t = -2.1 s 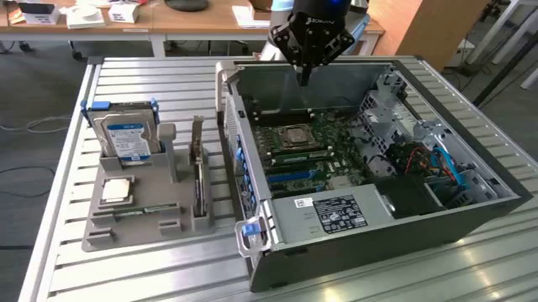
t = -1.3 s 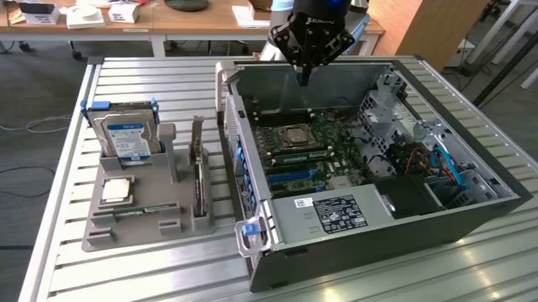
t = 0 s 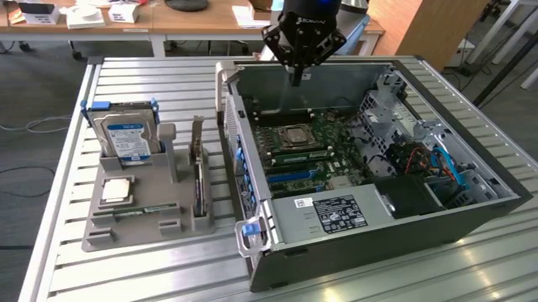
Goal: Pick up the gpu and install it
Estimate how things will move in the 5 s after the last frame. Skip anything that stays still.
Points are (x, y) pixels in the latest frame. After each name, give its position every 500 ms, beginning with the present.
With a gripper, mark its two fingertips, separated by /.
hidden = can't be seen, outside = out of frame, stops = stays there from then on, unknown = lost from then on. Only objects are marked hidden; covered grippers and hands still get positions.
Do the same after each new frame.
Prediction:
black two-finger gripper: (293, 86)/(298, 86) (286, 86)/(292, 86) (280, 87)/(285, 87) (273, 88)/(278, 88) (263, 90)/(269, 90) (254, 91)/(259, 91) (245, 94)/(250, 94) (237, 95)/(242, 95) (229, 96)/(234, 96) (220, 98)/(226, 98) (212, 99)/(218, 99)

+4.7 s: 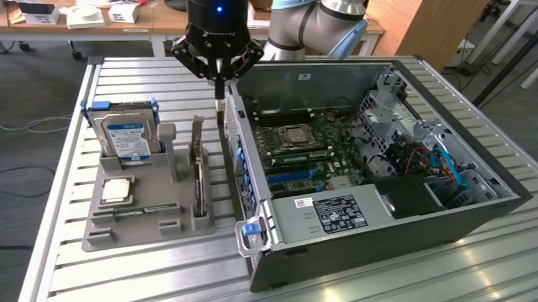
black two-finger gripper: (217, 98)/(223, 98) (209, 100)/(214, 100) (209, 100)/(214, 100) (210, 101)/(215, 101) (210, 104)/(215, 104) (210, 110)/(216, 110) (211, 116)/(216, 116) (211, 122)/(216, 122) (211, 126)/(216, 126) stops

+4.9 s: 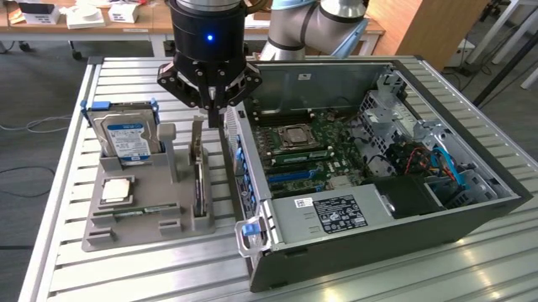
black two-finger gripper: (211, 128)/(216, 128) (210, 128)/(217, 128) (208, 128)/(217, 128) (205, 129)/(217, 128) (202, 129)/(216, 129) (198, 130)/(216, 129) (195, 131)/(216, 130) (194, 133)/(215, 132) (194, 136)/(214, 135) (193, 140)/(214, 139) (193, 144)/(213, 143)

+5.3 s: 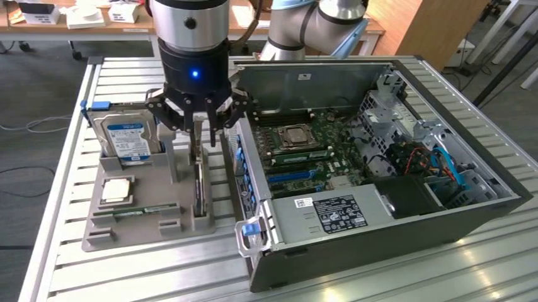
black two-finger gripper: (193, 147)/(213, 146) (193, 150)/(212, 149) (192, 153)/(212, 153) (192, 157)/(212, 156) (192, 159)/(212, 158) (192, 159)/(212, 159) (191, 160)/(211, 159) (190, 160)/(210, 159) stops

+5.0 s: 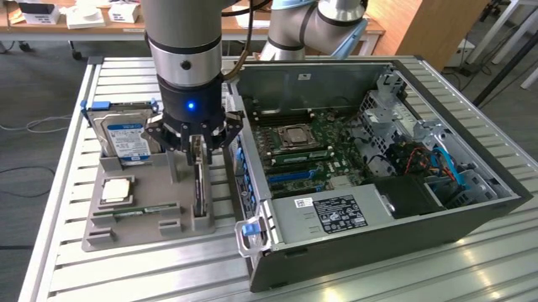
black two-finger gripper: (190, 164)/(209, 164) (186, 165)/(213, 164) (186, 168)/(214, 166) (186, 170)/(213, 168) (185, 170)/(212, 169) (185, 173)/(212, 171) (185, 175)/(212, 174) (185, 177)/(212, 175) (185, 179)/(211, 177) stops

